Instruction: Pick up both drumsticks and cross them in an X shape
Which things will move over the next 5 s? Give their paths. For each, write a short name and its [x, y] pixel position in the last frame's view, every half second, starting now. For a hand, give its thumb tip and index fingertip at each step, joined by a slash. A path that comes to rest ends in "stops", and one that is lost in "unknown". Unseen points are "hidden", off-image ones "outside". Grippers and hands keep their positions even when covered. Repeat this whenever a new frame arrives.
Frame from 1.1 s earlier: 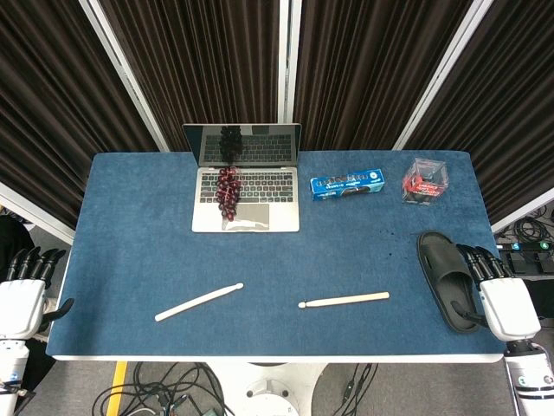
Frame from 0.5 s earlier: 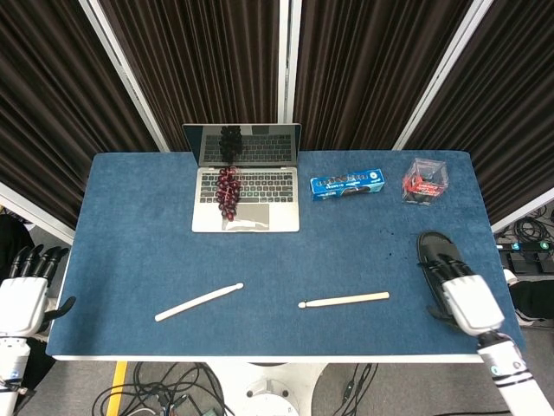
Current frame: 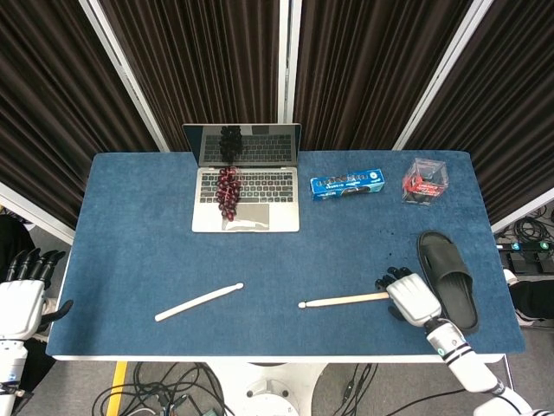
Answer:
pale wooden drumstick: [344, 300] [344, 300] [344, 300] [344, 300] [344, 300] [348, 283] [379, 226] [388, 228] [391, 232] stops
left robot hand: [72, 301]/[64, 252] [72, 301]/[65, 253] [70, 304]/[63, 254] [70, 305]/[61, 256] [70, 305]/[62, 256] [77, 298]/[72, 250] [131, 276]/[135, 249] [158, 306]/[160, 286] [166, 322]/[171, 303] [165, 318]/[169, 303] [166, 314]/[171, 301]
right robot hand: [390, 309]/[377, 288] [380, 305]/[368, 288] [377, 304]/[365, 288] [377, 303]/[365, 288] [376, 302]/[365, 289] [382, 290]/[375, 276] [415, 240]/[409, 226] [422, 245]/[416, 231] [426, 249]/[420, 234] [427, 251]/[421, 236] [428, 253]/[422, 238]

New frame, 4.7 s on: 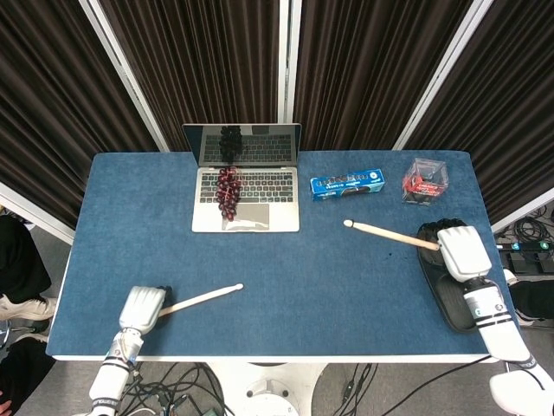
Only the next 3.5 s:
pale wooden drumstick: [200, 300] [202, 299] [203, 296] [209, 270] [222, 247] [253, 244] [260, 249] [261, 251]
pale wooden drumstick: [392, 235] [392, 236] [392, 238] [365, 251] [331, 263] [287, 260] [275, 259] [270, 259]
left robot hand: [164, 316]/[169, 302] [167, 312]/[172, 300] [169, 309]/[174, 298] [176, 292]/[181, 281] [190, 276]/[195, 263] [217, 270]/[225, 256] [223, 273]/[231, 259] [223, 275]/[232, 260]
right robot hand: [428, 252]/[422, 237] [428, 254]/[422, 239] [429, 256]/[423, 241] [399, 269]/[393, 254] [362, 281]/[356, 266] [317, 275]/[312, 262] [306, 273]/[301, 260] [302, 273]/[297, 260]

